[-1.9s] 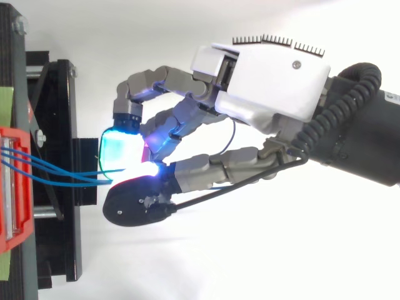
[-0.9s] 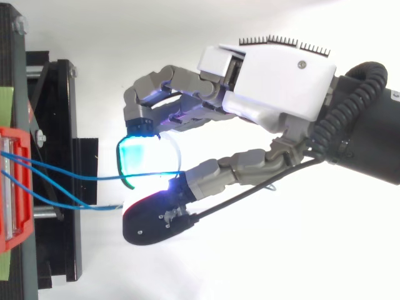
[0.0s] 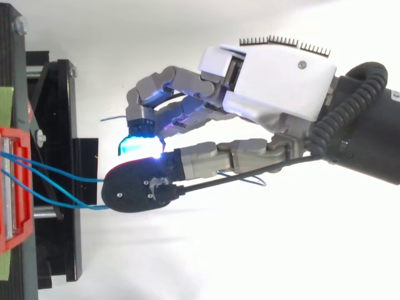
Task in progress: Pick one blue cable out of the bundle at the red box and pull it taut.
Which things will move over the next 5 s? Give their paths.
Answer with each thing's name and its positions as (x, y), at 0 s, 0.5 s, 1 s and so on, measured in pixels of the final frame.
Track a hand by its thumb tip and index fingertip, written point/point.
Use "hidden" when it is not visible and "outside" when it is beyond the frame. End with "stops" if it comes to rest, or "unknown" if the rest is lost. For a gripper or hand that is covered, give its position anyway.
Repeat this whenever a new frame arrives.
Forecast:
blue cable: (138, 176) (137, 177) (136, 179) (139, 177) (143, 175) (145, 175) (147, 174) (148, 174) (151, 174) (153, 174) (159, 170)
blue cable: (99, 201) (97, 206) (95, 210) stops
robot hand: (109, 186)/(141, 182) (113, 192)/(141, 184) (116, 199)/(141, 185) (117, 200)/(141, 184) (117, 199)/(142, 183) (117, 198)/(142, 183) (117, 198)/(142, 183) (116, 197)/(143, 182) (117, 197)/(144, 182) (117, 196)/(145, 181) (129, 191)/(155, 177)

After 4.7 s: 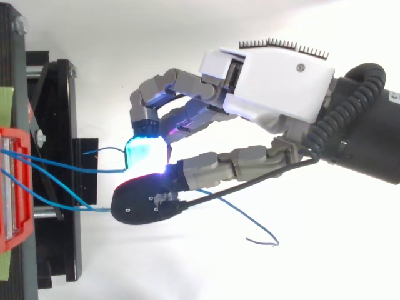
blue cable: (154, 174) (162, 167) (170, 160) (178, 152) (171, 159) (164, 165) (159, 170) stops
blue cable: (95, 208) (93, 210) (91, 213) (89, 216) (88, 218) stops
blue cable: (80, 209) (79, 213) (77, 216) (76, 219) stops
robot hand: (118, 196)/(146, 181) (136, 188)/(162, 174) (155, 180)/(178, 167) (174, 172)/(194, 159) (170, 182)/(185, 164) (166, 192)/(176, 169) (162, 200)/(169, 172) stops

